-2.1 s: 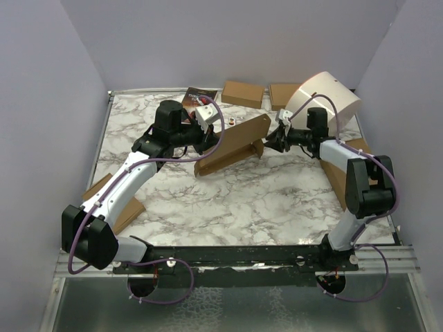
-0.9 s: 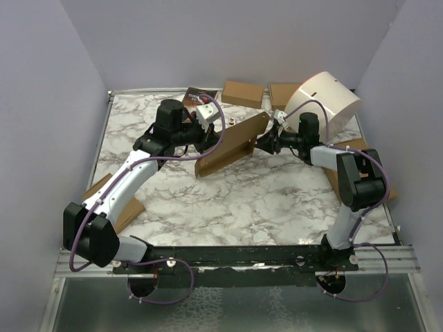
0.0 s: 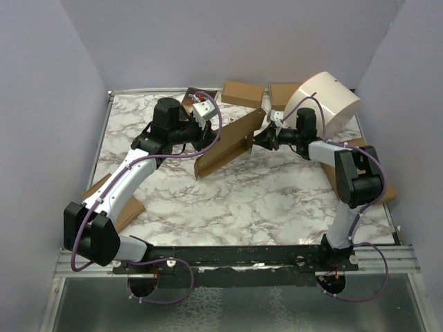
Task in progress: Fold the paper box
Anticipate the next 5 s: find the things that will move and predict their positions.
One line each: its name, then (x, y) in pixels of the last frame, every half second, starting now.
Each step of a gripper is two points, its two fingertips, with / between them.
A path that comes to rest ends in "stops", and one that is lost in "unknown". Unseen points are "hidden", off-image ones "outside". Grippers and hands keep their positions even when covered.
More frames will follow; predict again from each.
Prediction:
robot's right gripper: (252, 142)/(253, 138) (252, 147)/(252, 139) (263, 151)/(263, 140) (269, 142)/(270, 137) (259, 144)/(261, 135) (254, 147)/(255, 137) (251, 147)/(252, 140) (250, 144)/(251, 138) (248, 143)/(249, 136) (247, 139)/(247, 135) (245, 139)/(246, 135)

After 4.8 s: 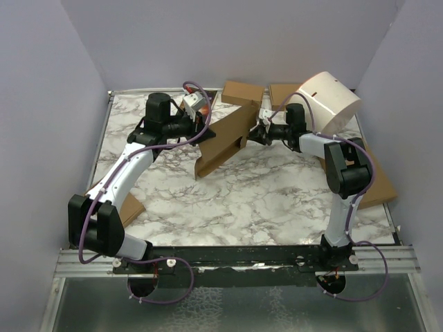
brown cardboard box: (226, 139) (224, 138) (224, 137) (224, 137) (227, 144) (234, 155) (248, 177) (253, 181) (254, 185) stops
robot's left gripper: (216, 134)/(216, 134) (215, 133)/(215, 133) (215, 133)/(215, 133) (214, 132)/(214, 132) (209, 128)/(210, 129) (201, 139)/(210, 144) (196, 149)/(207, 153) (200, 163)/(211, 163) (220, 168)/(221, 168) stops
robot's right gripper: (246, 138)/(247, 135) (244, 139)/(245, 134) (242, 137)/(244, 132) (242, 134)/(242, 132) (242, 134)/(243, 132) (254, 145)/(254, 144) (276, 166)/(276, 165) (282, 171)/(282, 170) (281, 174)/(282, 173) (280, 178)/(281, 176) (279, 181)/(281, 178)

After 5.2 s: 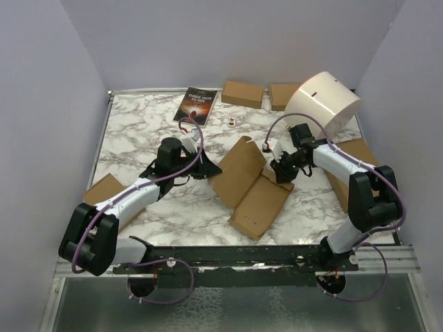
robot's left gripper: (221, 170)/(221, 170) (221, 170)/(221, 170) (221, 169)/(221, 169) (221, 169)/(221, 169) (221, 169)/(221, 169) (222, 170)/(222, 170) (225, 168)/(225, 168) (227, 163)/(227, 163) stops
robot's right gripper: (278, 182)/(279, 178) (277, 180)/(278, 179) (279, 177)/(279, 176) (281, 175)/(282, 174) (280, 176)/(282, 171) (278, 180)/(280, 175) (278, 177)/(279, 176) (278, 175)/(280, 172) (279, 172)/(280, 171) (276, 176)/(280, 171) (279, 173)/(280, 171)

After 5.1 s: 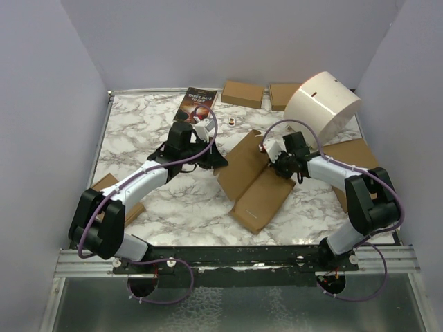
brown cardboard box: (255, 182) (254, 182) (253, 181) (253, 178) (252, 175) (247, 175) (246, 179) (247, 182) stops
robot's left gripper: (227, 162)/(227, 162) (227, 161)/(227, 161) (227, 161)/(227, 161) (228, 157)/(228, 157) (228, 152)/(228, 152) (228, 150)/(228, 150) (229, 153)/(229, 153) (233, 156)/(233, 156) (233, 157)/(233, 157) (231, 154)/(231, 156) (195, 160)/(206, 165)
robot's right gripper: (279, 173)/(280, 171) (279, 173)/(285, 165) (284, 180)/(288, 175) (282, 182)/(289, 172) (282, 167)/(293, 153) (282, 158)/(290, 139) (286, 165)/(292, 143) (274, 165)/(275, 147) (273, 162)/(273, 158) stops

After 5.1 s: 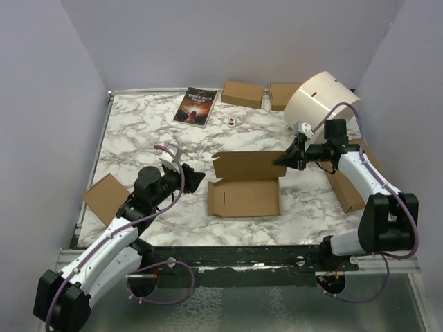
robot's left gripper: (195, 169)/(204, 173) (204, 178)/(206, 178) (214, 176)/(214, 176) (219, 180)/(219, 180) (218, 184)/(219, 184) (213, 179)/(214, 179) (215, 183)/(215, 183) (222, 187)/(222, 187) (227, 185)/(227, 185) (224, 181)/(225, 181) (213, 194)/(213, 194)

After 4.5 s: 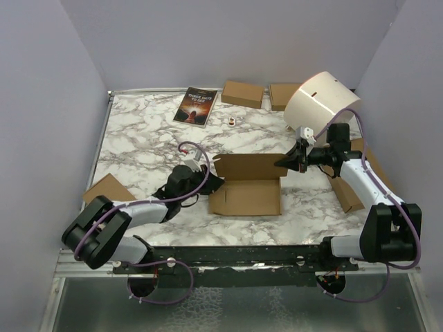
robot's left gripper: (223, 181)/(224, 181) (212, 195)/(212, 195) (212, 219)/(212, 219) (219, 216)/(219, 216) (227, 208)/(227, 208) (219, 201)/(221, 201) (196, 195)/(207, 195) (212, 199)/(213, 199) (216, 199)/(216, 199) (217, 199)/(217, 199) (214, 196)/(217, 195)

